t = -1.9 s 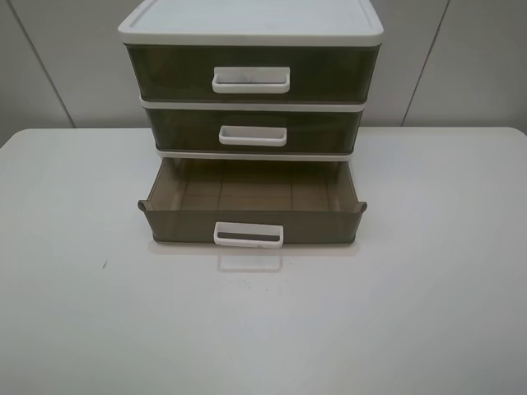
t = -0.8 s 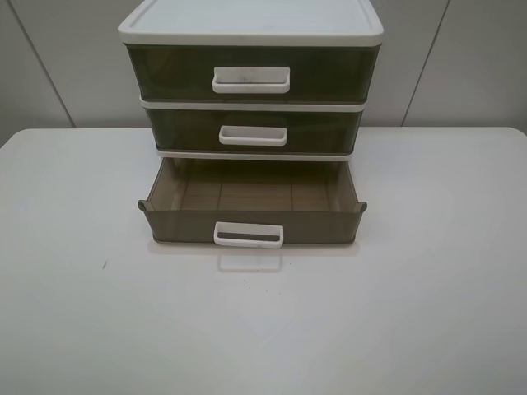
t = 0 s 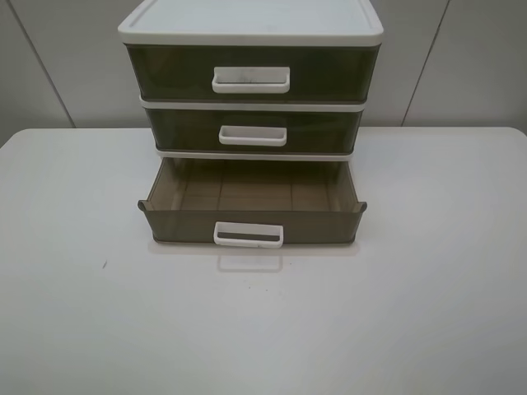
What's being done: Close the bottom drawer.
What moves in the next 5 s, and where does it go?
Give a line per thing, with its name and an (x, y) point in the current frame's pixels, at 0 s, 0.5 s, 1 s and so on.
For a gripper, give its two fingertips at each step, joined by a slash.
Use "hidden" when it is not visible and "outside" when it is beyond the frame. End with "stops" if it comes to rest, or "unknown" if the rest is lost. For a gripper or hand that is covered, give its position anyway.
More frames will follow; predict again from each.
translucent olive drawer with white handle: (252, 198) (252, 198) (252, 198) (252, 198) (253, 198) (253, 198) (255, 195) (255, 188) (253, 181) (253, 175) (254, 172)
black robot gripper: outside (353, 114)/(405, 73) (240, 193)/(295, 168) (245, 219)/(301, 199) (247, 218)/(310, 204) (248, 218)/(320, 209) (252, 211)/(329, 210) (253, 200)/(328, 205) (249, 190)/(320, 199) (247, 181)/(316, 192) (250, 176)/(319, 187)

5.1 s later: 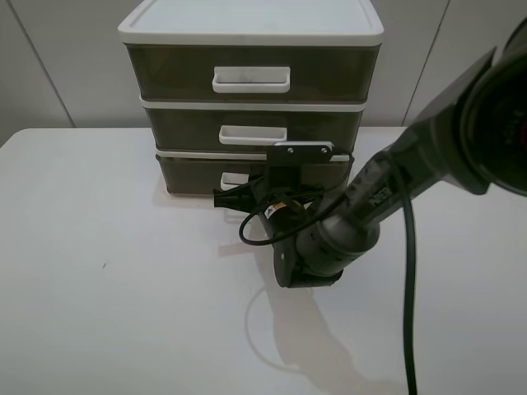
black robot gripper: (252, 175)/(320, 187) (270, 182)/(343, 190) (290, 184)/(365, 187) (314, 156)/(385, 150) (339, 128)/(405, 113) outside outside outside outside outside outside

